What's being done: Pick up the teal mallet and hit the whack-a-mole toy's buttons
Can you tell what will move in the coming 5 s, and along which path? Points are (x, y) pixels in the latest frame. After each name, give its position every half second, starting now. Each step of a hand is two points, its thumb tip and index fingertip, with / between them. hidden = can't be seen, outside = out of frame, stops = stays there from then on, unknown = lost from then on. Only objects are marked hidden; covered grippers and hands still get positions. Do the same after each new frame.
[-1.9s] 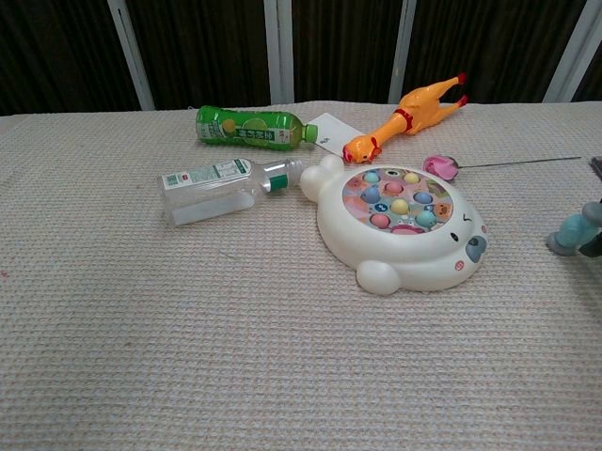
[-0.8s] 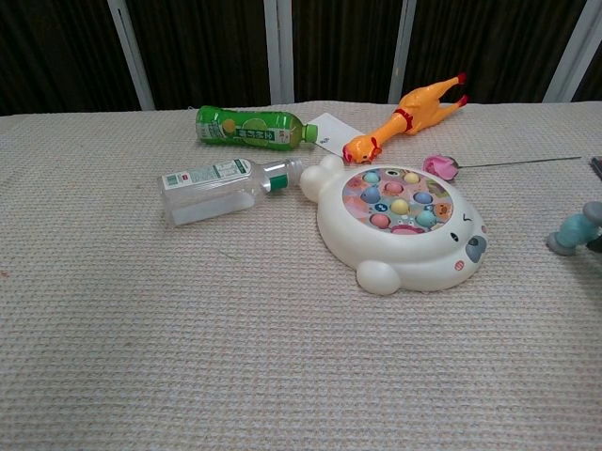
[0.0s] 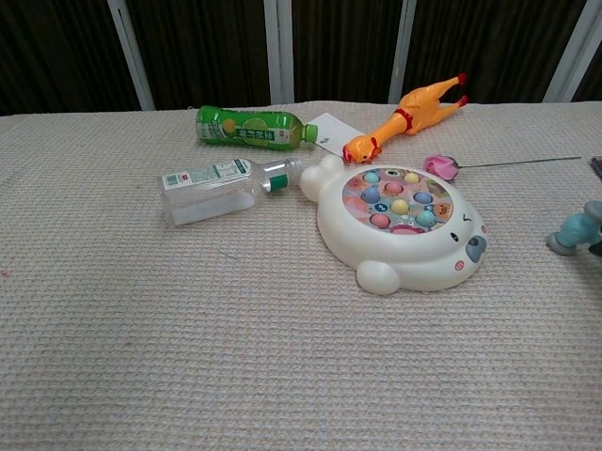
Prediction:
five-fingered robot hand: (593, 250)/(600, 227) (593, 250)/(600, 227) (594, 247)/(600, 225) (593, 250)/(600, 227) (591, 251)/(600, 228) (589, 250)/(600, 227) (583, 248)/(598, 225) (583, 249)/(597, 225) (580, 246)/(594, 223) (576, 242)/(588, 219) (571, 239)/(583, 216)

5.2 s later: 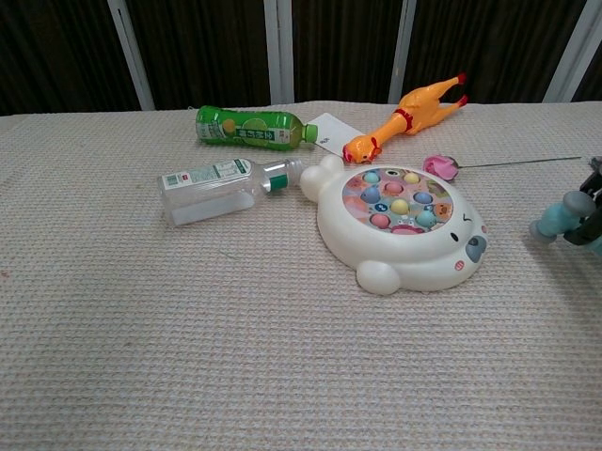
teal toy mallet: (600, 234) (596, 231) (588, 227) (581, 222) (572, 216) (546, 195) (513, 190) (490, 188) (477, 201) (475, 199) (471, 197)
five-fingered robot hand: (569, 239)/(581, 215) (562, 236)/(574, 212) (554, 231)/(566, 208) (549, 226)/(559, 202) (544, 220)/(550, 195) (520, 201)/(522, 177) (490, 197)/(491, 173) (467, 196)/(466, 172) (456, 209)/(454, 185) (454, 207)/(452, 183) (450, 206)/(447, 181)

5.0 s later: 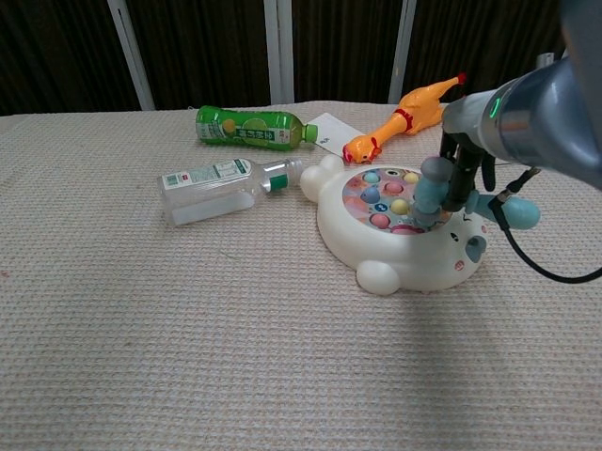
teal toy mallet: (470, 197) (473, 201) (468, 200) (460, 192) (446, 181) (439, 185) (438, 192) (441, 195) (441, 163) (536, 166) (599, 204)
five-fingered robot hand: (450, 206)/(447, 181) (454, 211)/(450, 187) (450, 210)/(444, 186) (442, 203)/(435, 178) (428, 192)/(422, 168) (421, 196)/(415, 172) (420, 201)/(414, 178) (424, 205)/(417, 182) (426, 173)/(419, 150) (517, 174)/(510, 151) (586, 212)/(581, 188)

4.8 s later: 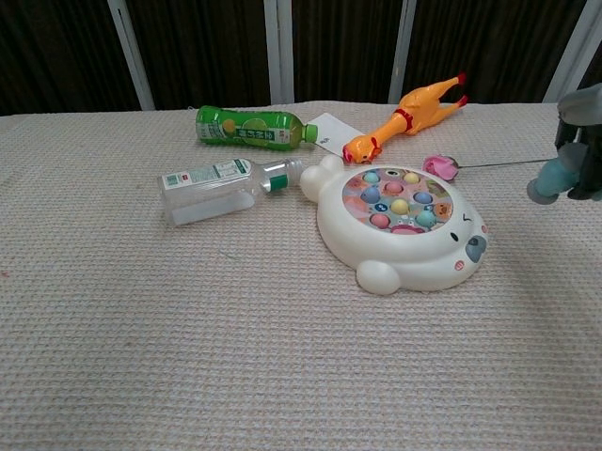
teal toy mallet: (597, 186) (600, 231) (600, 255) (600, 264) (600, 267) (600, 269) (600, 273) (600, 273) (600, 276) stops
five-fingered robot hand: (575, 195)/(567, 171) (600, 238)/(600, 212) (600, 259)/(600, 234) outside outside outside outside outside outside outside outside

